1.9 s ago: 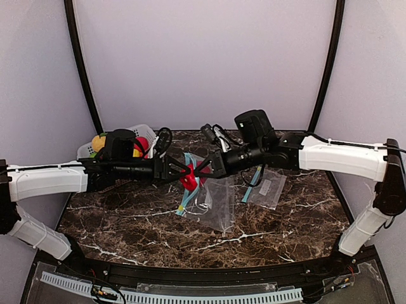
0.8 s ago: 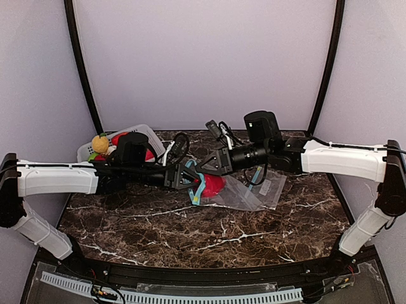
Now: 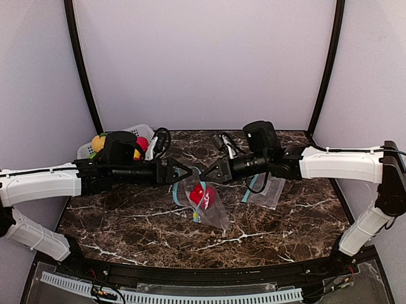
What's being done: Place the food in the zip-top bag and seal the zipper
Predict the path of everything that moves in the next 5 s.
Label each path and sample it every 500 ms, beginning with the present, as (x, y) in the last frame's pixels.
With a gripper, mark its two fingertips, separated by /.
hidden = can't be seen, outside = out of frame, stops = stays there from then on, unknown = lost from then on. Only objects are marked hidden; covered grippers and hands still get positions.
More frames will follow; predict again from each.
clear zip-top bag: (200, 198) (200, 196) (199, 194) (200, 193) (203, 193) (204, 191) (202, 186) stops
red toy fruit: (203, 195) (203, 198) (202, 201) (204, 204) (207, 206) (207, 205) (207, 196) stops
yellow toy fruit with green leaf: (100, 143) (100, 143) (100, 143) (100, 143) (100, 143) hidden hidden (100, 144) (100, 145) (100, 144) (95, 128)
left gripper: (192, 171)/(191, 174) (189, 178)/(188, 180) (185, 184)/(184, 187) (184, 183)/(183, 186) (177, 172)/(176, 175) (133, 142)/(131, 146) (116, 139)/(107, 146) (108, 138)/(95, 146) (107, 140)/(94, 147) (106, 139)/(93, 146) (101, 122)/(98, 129)
right gripper: (200, 176)/(200, 179) (201, 176)/(202, 179) (202, 177)/(203, 179) (205, 176)/(206, 179) (208, 176)/(209, 179) (210, 176)/(210, 179) (208, 171)/(209, 174) (206, 169)/(207, 172) stops

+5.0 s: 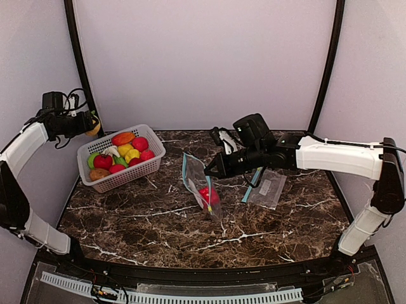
clear zip-top bag: (201, 184) (197, 183) (196, 183) (197, 186) (196, 189) (191, 190) (190, 194) (194, 196) stops
red toy fruit: (208, 196) (203, 194) (201, 193) (203, 193) (201, 194) (196, 197) (194, 201) (200, 201) (201, 203) (201, 205) (201, 207)
yellow toy fruit with green leaf: (92, 126) (140, 152) (176, 164) (185, 169) (183, 175) (183, 179) (186, 183) (191, 184) (190, 187) (189, 190) (187, 193)
left gripper: (98, 120)/(95, 128) (146, 148)/(145, 154) (183, 160)/(182, 165) (193, 164)/(192, 169) (191, 170)/(190, 176) (191, 173)/(189, 181) (193, 176)/(191, 185) (196, 177)/(193, 186) (196, 177)/(193, 185) (196, 177)/(193, 183) (195, 177)/(193, 181)
right gripper: (204, 171)/(204, 174) (201, 169)/(202, 171) (200, 168)/(200, 171) (197, 168)/(198, 171) (193, 169)/(194, 172) (189, 172)/(190, 175) (188, 174)/(189, 176) (188, 174)/(188, 177) (190, 173)/(190, 176) (192, 172)/(193, 175) (194, 171)/(195, 174)

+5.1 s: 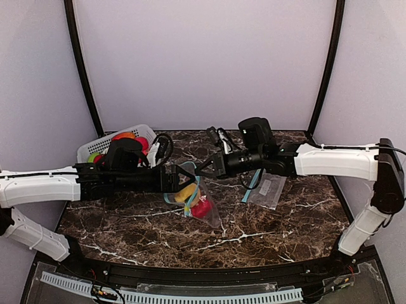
left gripper: (195, 177)/(193, 181) (180, 179)/(179, 183) (173, 192)/(172, 195) (174, 198)/(174, 200) (182, 192)/(182, 194) (155, 146)/(153, 150) (132, 131)/(130, 135) (123, 132)/(122, 137) (119, 133)/(120, 142) stops
right gripper: (195, 171)/(195, 174) (194, 174)/(195, 177) (194, 175)/(195, 178) (197, 176)/(197, 179) (204, 182)/(204, 184) (206, 179)/(206, 182) (206, 178)/(206, 181) (205, 177)/(206, 180) (203, 176)/(204, 178) stops

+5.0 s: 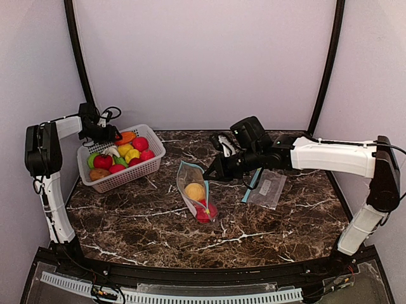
clear zip-top bag: (196, 191) (196, 191) (196, 191) (202, 187) (199, 209) (197, 220) (198, 221) (199, 222) (199, 222) (199, 222) (203, 214)
red toy fruit: (206, 211) (206, 211) (206, 211) (215, 201) (208, 224) (206, 236) (207, 237) (207, 238) (207, 239) (207, 239) (212, 235)
yellow toy fruit with green leaf: (195, 192) (195, 192) (195, 192) (199, 185) (184, 214) (181, 224) (183, 224) (184, 224) (185, 224) (185, 223) (193, 216)
orange-red toy mango: (124, 137) (125, 137) (121, 129) (140, 129) (160, 157) (181, 185) (189, 198) (194, 206) (196, 214) (195, 219) (201, 215)
left gripper: (120, 133)/(119, 139) (120, 133)/(119, 139) (115, 128)/(114, 133) (131, 131)/(129, 136) (148, 159)/(146, 164) (168, 183)/(165, 188) (178, 192)/(174, 198) (185, 199)/(182, 204) (190, 205)/(186, 210) (192, 203)/(188, 206) (170, 178)/(168, 181)
right gripper: (202, 175)/(203, 178) (202, 175)/(203, 178) (203, 175)/(204, 178) (206, 169)/(207, 172) (205, 187)/(206, 189) (205, 199)/(207, 201) (206, 201)/(208, 203) (206, 201)/(208, 203) (206, 201)/(208, 203) (206, 201)/(208, 203) (211, 194)/(212, 197)

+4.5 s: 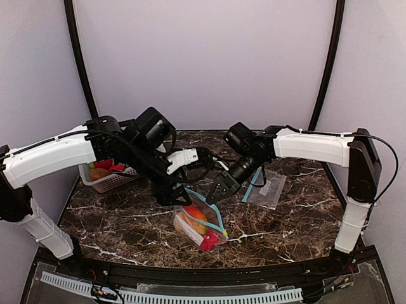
clear zip-top bag: (199, 222) (203, 214) (209, 206) (212, 203) (212, 202) (212, 202) (212, 203) (212, 203) (212, 203) (211, 202) (209, 201)
red toy fruit: (207, 239) (213, 234) (222, 223) (228, 216) (228, 216) (227, 216) (227, 216) (227, 216) (226, 216) (225, 215) (223, 214)
yellow toy fruit with green leaf: (185, 223) (193, 215) (206, 204) (212, 199) (212, 199) (212, 199) (212, 199) (212, 199) (211, 199) (210, 199) (207, 198)
orange-red toy mango: (195, 219) (201, 214) (208, 208) (209, 208) (209, 206) (209, 207) (209, 208) (208, 208) (208, 208) (206, 209) (205, 210)
white toy garlic: hidden hidden hidden hidden (111, 151) (111, 151) (111, 152) (111, 152) (112, 147) (115, 132) (150, 154)
left gripper: (192, 202)/(188, 205) (168, 176)/(166, 179) (151, 158)/(150, 162) (138, 147)/(136, 151) (124, 134)/(121, 141) (123, 140)/(113, 146) (118, 148)/(104, 150) (116, 151)/(103, 152) (116, 146)/(107, 148) (118, 129)/(114, 134) (154, 150)/(151, 155)
right gripper: (206, 201)/(208, 203) (211, 194)/(213, 196) (214, 187)/(215, 189) (214, 184)/(215, 186) (213, 184)/(214, 186) (213, 184)/(214, 187) (213, 185)/(214, 187) (213, 184)/(214, 187) (213, 184)/(214, 186) (213, 183)/(214, 185) (211, 181)/(212, 183)

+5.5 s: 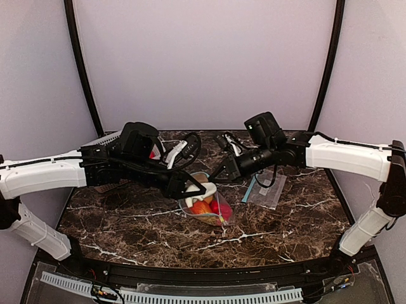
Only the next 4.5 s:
clear zip-top bag: (206, 200) (204, 205) (201, 210) (200, 210) (201, 210) (201, 209) (200, 208) (198, 206) (192, 199) (188, 195)
red toy fruit: (220, 211) (220, 216) (217, 220) (215, 222) (218, 220) (217, 220) (215, 220) (211, 222) (205, 217) (201, 212)
yellow toy fruit with green leaf: (203, 196) (203, 200) (205, 203) (204, 205) (204, 204) (203, 203) (200, 204) (193, 205) (181, 203) (173, 201)
orange-red toy mango: (202, 212) (200, 214) (196, 215) (194, 217) (195, 218) (195, 217) (195, 217) (196, 215) (191, 208) (187, 203)
white toy garlic: (200, 192) (197, 194) (195, 198) (198, 205) (196, 208) (195, 208) (196, 206) (199, 203) (194, 196) (189, 190)
left gripper: (206, 189)/(203, 193) (202, 190)/(198, 196) (202, 192)/(196, 199) (205, 201)/(199, 208) (198, 187)/(196, 192) (184, 201)/(183, 204) (184, 206)/(183, 209) (185, 198)/(184, 200) (181, 188)/(179, 191) (176, 184)/(175, 186)
right gripper: (208, 179)/(209, 181) (205, 183)/(206, 185) (201, 187)/(202, 189) (200, 187)/(201, 190) (200, 187)/(201, 190) (200, 187)/(201, 189) (198, 187)/(200, 189) (194, 189)/(195, 192) (196, 188)/(200, 192) (211, 192)/(214, 197)

